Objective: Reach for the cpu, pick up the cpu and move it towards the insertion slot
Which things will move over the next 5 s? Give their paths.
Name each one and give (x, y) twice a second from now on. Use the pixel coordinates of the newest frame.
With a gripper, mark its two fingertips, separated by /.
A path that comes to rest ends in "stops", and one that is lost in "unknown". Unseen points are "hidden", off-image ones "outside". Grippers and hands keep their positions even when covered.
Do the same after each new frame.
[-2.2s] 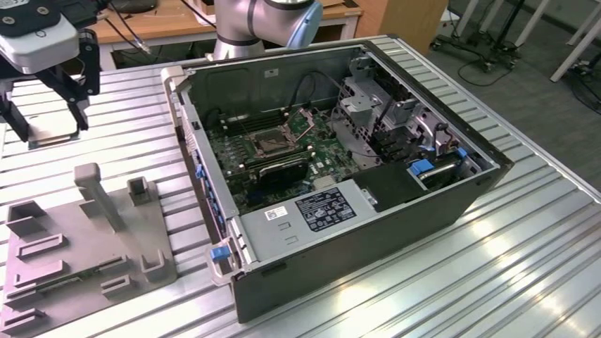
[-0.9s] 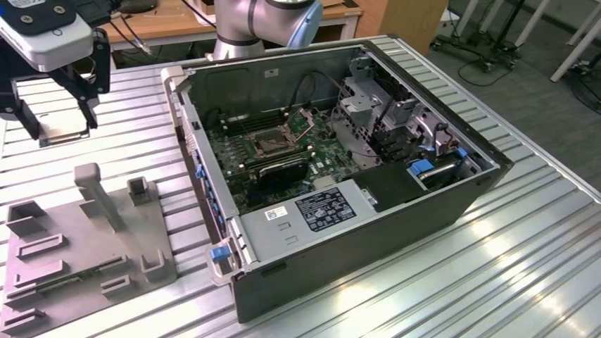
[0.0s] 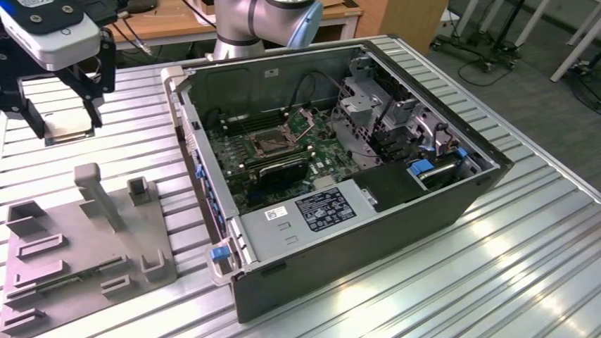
square silver CPU chip: (68, 127) (69, 127) (70, 126) (71, 126) (72, 126) (75, 125) (77, 125) (79, 124) stops
gripper: (97, 123)/(50, 132) (98, 122)/(51, 132) (98, 122)/(52, 131) (100, 122)/(53, 131) (101, 122)/(55, 131) (103, 121)/(57, 130) (105, 121)/(59, 130) (107, 121)/(61, 130) stops

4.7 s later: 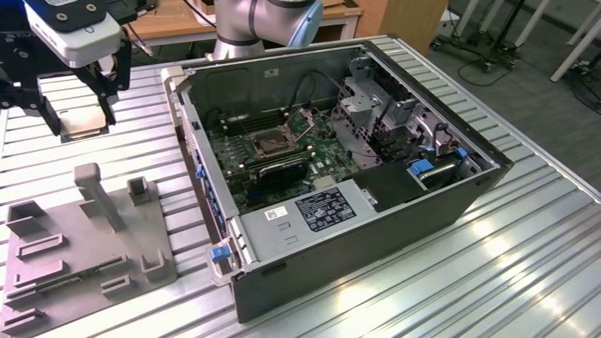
square silver CPU chip: (83, 124) (84, 123) (85, 123) (87, 123) (88, 122) (89, 122) (91, 122) (92, 122) stops
gripper: (110, 120)/(65, 129) (112, 120)/(66, 129) (113, 120)/(68, 128) (114, 119)/(69, 128) (115, 119)/(70, 128) (116, 119)/(72, 128) (117, 119)/(73, 127) (119, 118)/(74, 127) stops

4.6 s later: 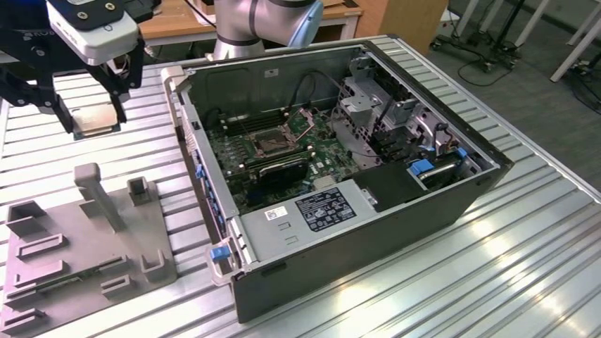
square silver CPU chip: (95, 121) (96, 121) (97, 121) (98, 120) (100, 120) (101, 119) (103, 119) (104, 119) stops
gripper: (121, 118)/(77, 127) (123, 118)/(79, 126) (124, 117)/(80, 126) (125, 117)/(81, 126) (126, 117)/(82, 126) (127, 117)/(84, 125) (128, 117)/(85, 125) (129, 116)/(86, 125) stops

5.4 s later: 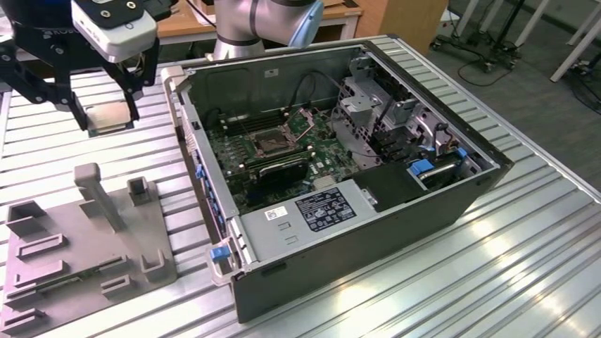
square silver CPU chip: (109, 118) (110, 118) (112, 117) (113, 117) (114, 117) (116, 116) (117, 116) (118, 116) stops
gripper: (134, 116)/(91, 124) (135, 115)/(92, 124) (136, 115)/(94, 123) (137, 115)/(95, 123) (138, 115)/(96, 123) (140, 114)/(97, 123) (141, 114)/(99, 123) (142, 114)/(100, 122) stops

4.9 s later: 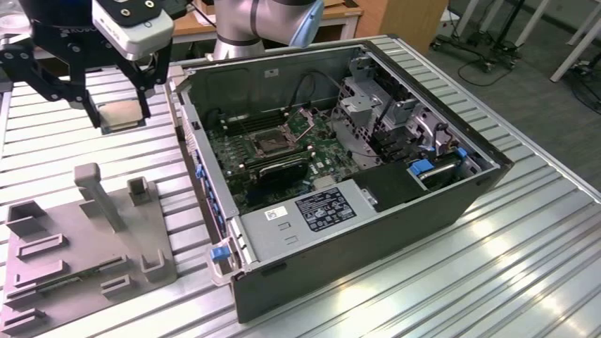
square silver CPU chip: (121, 115) (122, 115) (124, 115) (125, 114) (126, 114) (127, 114) (129, 114) (130, 114) stops
gripper: (145, 113)/(103, 122) (146, 113)/(105, 121) (147, 113)/(106, 121) (148, 113)/(107, 121) (149, 113)/(108, 121) (151, 112)/(109, 120) (152, 112)/(111, 120) (153, 112)/(112, 120) stops

